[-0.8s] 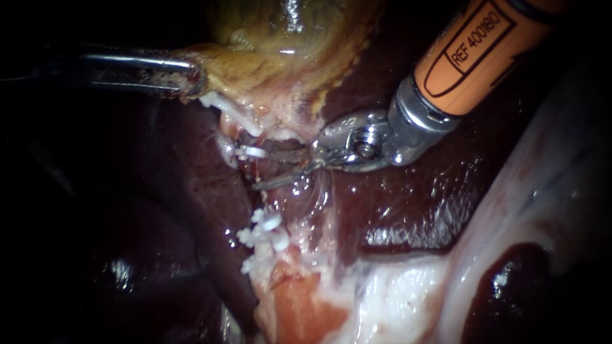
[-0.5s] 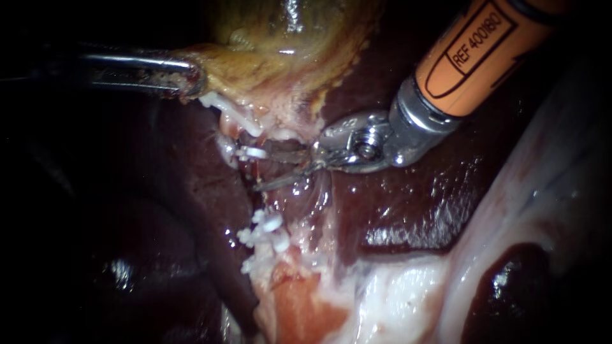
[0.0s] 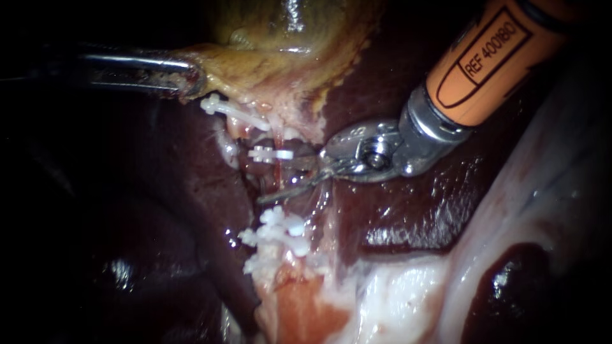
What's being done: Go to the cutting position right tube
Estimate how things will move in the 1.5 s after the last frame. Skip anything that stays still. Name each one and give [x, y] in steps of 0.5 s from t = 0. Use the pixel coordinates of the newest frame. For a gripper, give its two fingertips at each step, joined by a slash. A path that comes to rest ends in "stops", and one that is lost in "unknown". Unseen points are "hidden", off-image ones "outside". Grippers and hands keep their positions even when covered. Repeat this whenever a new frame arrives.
thin red tube with white clips: [280, 183] [282, 183] [275, 184] [258, 199]
right gripper: [257, 201]/[258, 161] [229, 210]/[234, 167] [215, 206]/[222, 166] [194, 238]/[193, 190]

